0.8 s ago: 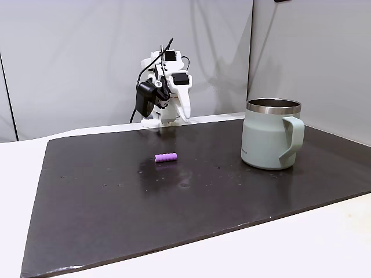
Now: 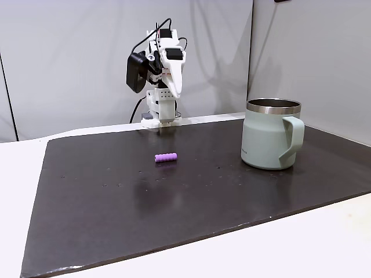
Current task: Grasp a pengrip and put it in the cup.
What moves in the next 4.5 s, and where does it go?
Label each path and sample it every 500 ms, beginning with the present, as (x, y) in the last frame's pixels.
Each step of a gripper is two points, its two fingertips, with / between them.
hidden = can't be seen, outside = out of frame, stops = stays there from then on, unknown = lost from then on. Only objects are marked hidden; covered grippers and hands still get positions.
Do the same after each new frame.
purple pen grip: (166, 158) (166, 158) (166, 158) (166, 158) (166, 158) (167, 153) (171, 130) (200, 108) (245, 86) (271, 74)
white robot gripper: (178, 97)/(177, 97) (172, 101)/(170, 100) (166, 111)/(165, 109) (163, 144)/(163, 136) (163, 159)/(163, 151) (163, 158)/(164, 152) (168, 133)/(168, 128) (197, 109)/(195, 106) (244, 86)/(237, 86) (272, 72)/(263, 74)

